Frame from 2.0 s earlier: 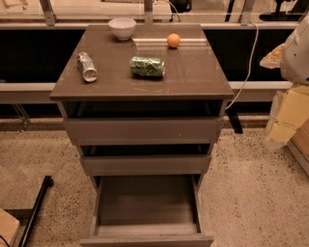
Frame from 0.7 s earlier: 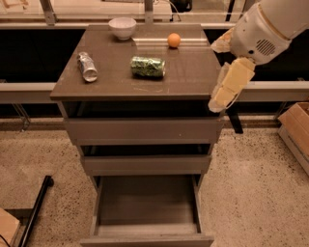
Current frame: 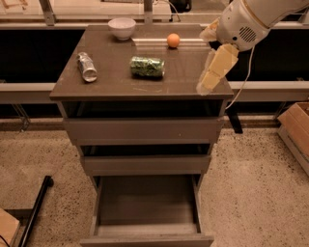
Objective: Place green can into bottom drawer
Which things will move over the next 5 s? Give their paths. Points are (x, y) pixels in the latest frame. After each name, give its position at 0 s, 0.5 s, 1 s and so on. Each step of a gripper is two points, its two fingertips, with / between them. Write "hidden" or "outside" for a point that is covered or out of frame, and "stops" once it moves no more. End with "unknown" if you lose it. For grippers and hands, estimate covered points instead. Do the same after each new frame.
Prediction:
green can: (148, 67) (148, 67) (148, 67) (148, 67) (148, 67) (147, 67) (145, 66) (142, 68) (146, 67) (153, 63) (161, 60)
robot gripper: (201, 92)/(201, 36) (187, 96)/(190, 44) (165, 96)/(168, 50) (154, 91)/(158, 50) (150, 85)/(156, 47) (147, 84)/(153, 49) (142, 87)/(148, 54) (141, 80)/(145, 59) (147, 76)/(150, 58) (157, 73)/(160, 52) (167, 70)/(169, 46)

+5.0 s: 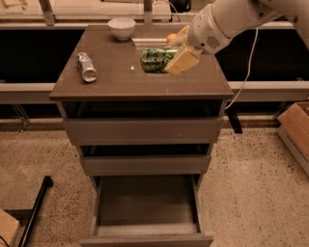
green can: (161, 60) (160, 88) (151, 134) (146, 166) (145, 174) (144, 181) (144, 183) (145, 185) (145, 189) (145, 193) (145, 198)
robot gripper: (167, 70)/(169, 46) (166, 100)/(166, 72) (155, 146)/(156, 122) (149, 177)/(151, 156) (148, 185)/(150, 164) (147, 192)/(150, 170) (146, 194)/(150, 173) (145, 195)/(150, 176) (145, 199)/(150, 181) (145, 203)/(149, 187) (145, 208)/(149, 193)

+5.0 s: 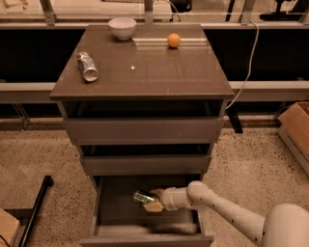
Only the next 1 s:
green can: (145, 198) (145, 202) (144, 205)
robot gripper: (145, 208)/(149, 193) (145, 211)/(149, 196) (144, 214)/(149, 199)

